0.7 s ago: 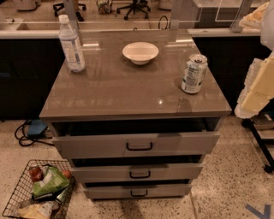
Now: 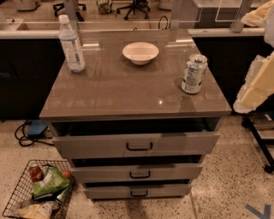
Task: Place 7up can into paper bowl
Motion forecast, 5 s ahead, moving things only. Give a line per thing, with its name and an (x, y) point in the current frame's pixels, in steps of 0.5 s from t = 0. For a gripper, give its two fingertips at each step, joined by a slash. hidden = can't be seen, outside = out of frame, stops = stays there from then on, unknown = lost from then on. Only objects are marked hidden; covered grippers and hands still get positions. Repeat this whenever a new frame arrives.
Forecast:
robot gripper: (237, 109)/(243, 21) (233, 98)/(247, 23) (228, 88)/(251, 25) (225, 81)/(253, 27) (222, 83)/(250, 34) (214, 83)/(239, 44) (208, 85)/(231, 51) (203, 88)/(223, 56) (198, 91)/(215, 59) (191, 83)/(203, 61) (189, 77)/(198, 64)

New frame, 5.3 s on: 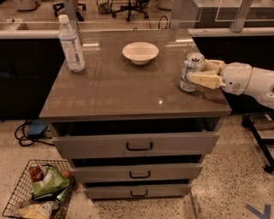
silver 7up can: (192, 72) (191, 73) (182, 62) (168, 47) (154, 38) (140, 30) (137, 29) (140, 33) (146, 37) (146, 40) (145, 41)
robot gripper: (188, 76)/(197, 64) (187, 77)/(196, 64) (178, 64)/(186, 52) (164, 49)/(172, 37) (150, 40)/(157, 29) (135, 31)/(143, 21) (132, 30)/(139, 20) (136, 34)/(143, 24) (140, 38)/(147, 28) (141, 41)/(148, 32) (140, 42)/(147, 33)

